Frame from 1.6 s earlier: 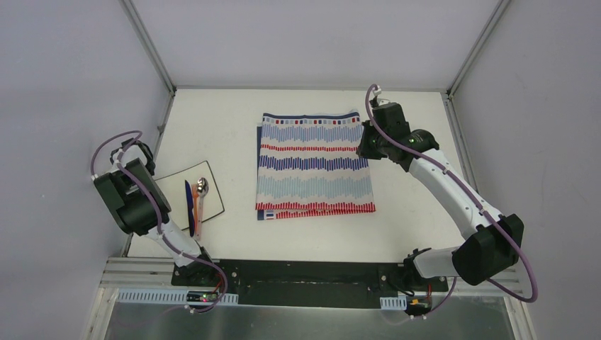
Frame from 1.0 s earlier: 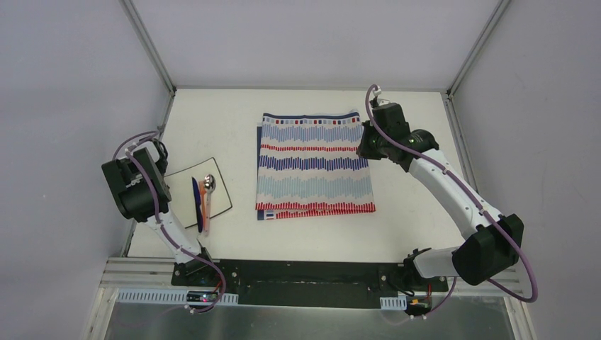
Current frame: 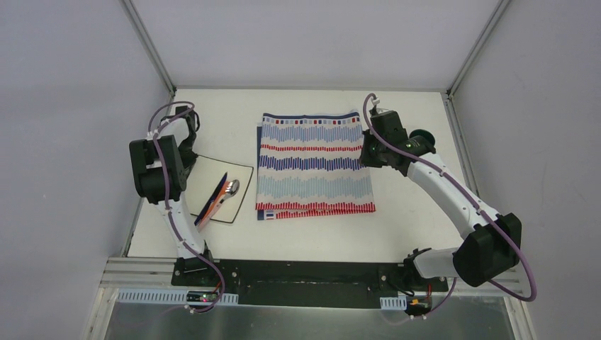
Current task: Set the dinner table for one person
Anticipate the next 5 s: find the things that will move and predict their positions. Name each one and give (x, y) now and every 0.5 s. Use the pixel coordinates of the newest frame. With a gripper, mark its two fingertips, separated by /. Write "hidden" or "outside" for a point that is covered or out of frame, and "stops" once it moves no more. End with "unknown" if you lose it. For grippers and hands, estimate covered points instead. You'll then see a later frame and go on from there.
white square plate: (217, 189) (216, 189) (216, 189) (216, 189) (216, 189) (216, 188) (217, 187) (217, 182) (215, 176) (211, 162) (209, 156)
blue knife: (211, 198) (212, 198) (212, 198) (212, 198) (212, 198) (212, 198) (212, 197) (213, 193) (213, 185) (211, 170) (210, 165)
orange fork: (215, 202) (215, 202) (216, 202) (216, 202) (216, 202) (216, 202) (216, 201) (218, 196) (218, 189) (216, 173) (215, 167)
pink-handled spoon: (219, 203) (219, 203) (220, 204) (220, 204) (220, 204) (220, 204) (220, 203) (221, 198) (221, 189) (220, 172) (220, 165)
robot's left gripper: (190, 173)/(190, 173) (194, 167)/(194, 167) (194, 169)/(194, 169) (218, 186)/(218, 186) (230, 208)/(230, 208) (236, 233)/(236, 233) (233, 234)/(233, 234) (233, 219)/(233, 219) (226, 208)/(226, 208) (227, 190)/(227, 190) (237, 177)/(237, 177)

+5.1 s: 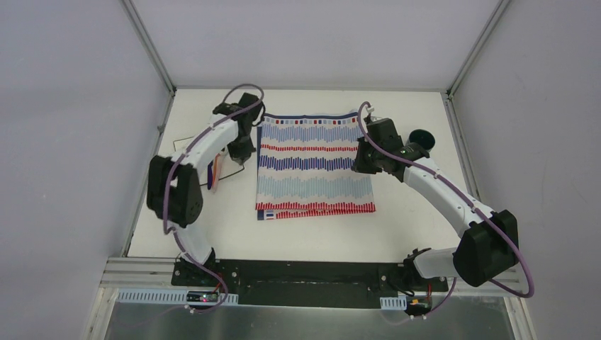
white square plate: (208, 156) (208, 156) (208, 156) (208, 156) (208, 156) (208, 156) (210, 156) (211, 156) (216, 154) (219, 153) (221, 152)
robot's left gripper: (242, 161)/(242, 161) (194, 139)/(197, 135) (194, 141)/(197, 135) (176, 167)/(179, 162) (173, 178)/(177, 173) (179, 168)/(181, 163) (183, 158)/(185, 153) (186, 157)/(187, 153) (191, 153)/(193, 150) (197, 153)/(199, 150) (198, 153)/(200, 150)
robot's right gripper: (353, 168)/(354, 168) (348, 154)/(354, 155) (345, 153)/(351, 154) (342, 152)/(349, 153) (340, 152)/(347, 153) (341, 153)/(347, 154) (333, 150)/(340, 151) (307, 143)/(313, 145) (281, 143)/(284, 146) (262, 159)/(266, 162) (255, 171)/(258, 174)

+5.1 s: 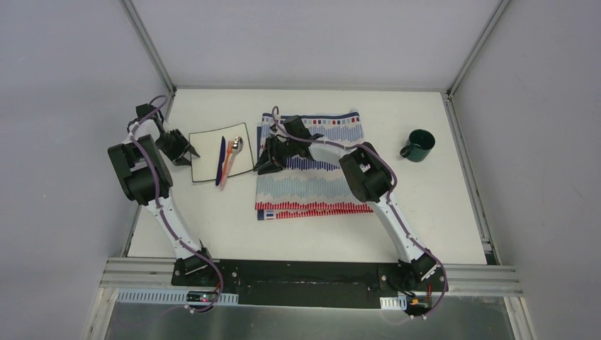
white square plate: (221, 152) (222, 152) (223, 151) (228, 150) (231, 149) (234, 149) (236, 148) (237, 147) stops
blue knife: (221, 161) (222, 161) (223, 160) (228, 158) (231, 157) (233, 157) (235, 156) (237, 154) stops
orange fork: (226, 162) (227, 162) (228, 162) (233, 160) (237, 159) (239, 158) (241, 158) (242, 156) stops
pink-handled spoon: (231, 162) (232, 162) (233, 161) (238, 159) (241, 158) (243, 158) (244, 158) stops
robot's left gripper: (199, 153)/(201, 150) (200, 154)/(202, 151) (202, 154)/(204, 151) (208, 154)/(211, 151) (211, 152)/(212, 152) (212, 152)/(212, 152) (215, 147)/(215, 147) (215, 145)/(215, 145) (218, 146)/(219, 144) (222, 146)/(222, 146) (223, 146)/(223, 146)
robot's right gripper: (255, 169)/(259, 172) (254, 138)/(258, 140) (258, 153)/(262, 155) (256, 153)/(260, 156) (258, 156)/(258, 157) (258, 157)/(259, 157) (262, 159)/(262, 160) stops

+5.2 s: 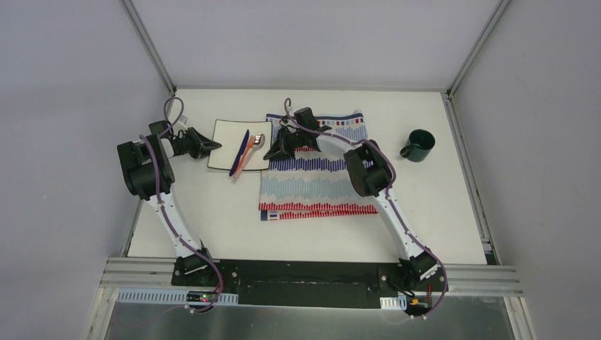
white square plate: (240, 146) (245, 146) (245, 146) (246, 146) (247, 146) (250, 145) (253, 145) (256, 144) stops
blue knife: (240, 153) (243, 154) (248, 153) (258, 152) (260, 152) (261, 150) (262, 148) (263, 145) (261, 133) stops
orange fork: (245, 155) (249, 156) (253, 156) (262, 155) (265, 155) (266, 153) (267, 152) stops
pink-handled spoon: (249, 157) (253, 157) (257, 157) (266, 157) (269, 156) (270, 154) (271, 152) stops
robot's left gripper: (224, 146)/(224, 146) (227, 143)/(227, 143) (228, 140)/(228, 140) (229, 139)/(229, 139) (230, 144)/(230, 144) (231, 147)/(231, 147) (236, 148)/(236, 148) (238, 148)/(238, 148) (239, 146)/(239, 146) (240, 145)/(240, 145) (244, 145)/(244, 145)
robot's right gripper: (265, 161)/(265, 161) (270, 162)/(270, 163) (272, 162)/(273, 163) (274, 163)/(275, 163) (272, 163)/(273, 164) (271, 161)/(275, 163) (274, 158)/(279, 161) (272, 157)/(275, 160) (272, 156)/(272, 156) (273, 157)/(273, 157) (277, 159)/(278, 160)

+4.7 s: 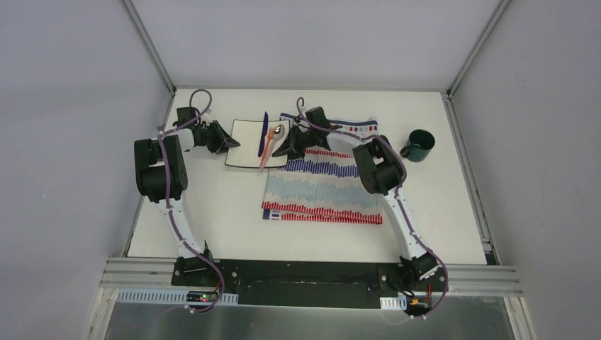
white square plate: (258, 144) (261, 146) (264, 142) (268, 134) (271, 128) (272, 126) (274, 124) (277, 123) (279, 124) (282, 126) (286, 135)
blue knife: (263, 134) (265, 134) (262, 131) (262, 126) (263, 122) (264, 120) (266, 118) (270, 117) (273, 119) (277, 122) (282, 131)
pink-handled spoon: (271, 147) (272, 149) (268, 151) (262, 151) (259, 149) (259, 147) (260, 145) (263, 145) (264, 150) (266, 153) (269, 165)
robot's left gripper: (242, 144)/(242, 144) (245, 146)/(245, 146) (246, 140)/(246, 140) (250, 132)/(250, 132) (255, 126)/(257, 119) (256, 125)/(259, 118) (261, 123)/(264, 118) (264, 122)/(265, 120) (272, 122)/(272, 122) (271, 124)/(271, 124) (276, 131)/(276, 131)
robot's right gripper: (274, 158)/(275, 159) (278, 159)/(279, 160) (278, 154)/(280, 155) (280, 149)/(282, 150) (282, 144)/(284, 145) (282, 143)/(283, 145) (283, 142)/(285, 143) (285, 142)/(287, 144) (289, 144)/(290, 146) (291, 145)/(292, 147) (296, 154)/(298, 156)

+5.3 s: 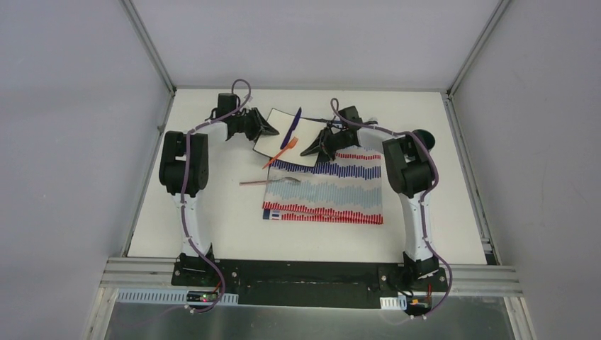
white square plate: (291, 138) (306, 155) (317, 159) (324, 161) (325, 161) (322, 161) (318, 160) (315, 159) (314, 159) stops
blue knife: (291, 129) (314, 139) (328, 143) (341, 150) (345, 154) (343, 150) (339, 145) stops
orange fork: (281, 153) (298, 169) (312, 173) (324, 179) (330, 184) (333, 180) (334, 177) (334, 174) (334, 171) stops
robot's left gripper: (283, 134)/(283, 134) (300, 151)/(302, 149) (312, 155)/(315, 153) (320, 156)/(322, 154) (319, 157)/(322, 156) (314, 166)/(325, 164) (308, 171)/(322, 168) (308, 171)/(321, 169) (297, 178)/(313, 176) (292, 174)/(309, 174) (290, 170)/(308, 171)
robot's right gripper: (301, 158)/(304, 162) (314, 176)/(319, 181) (328, 181)/(335, 187) (335, 186)/(343, 190) (337, 187)/(344, 190) (338, 184)/(345, 187) (339, 178)/(343, 179) (339, 178)/(343, 179) (337, 171)/(340, 172) stops

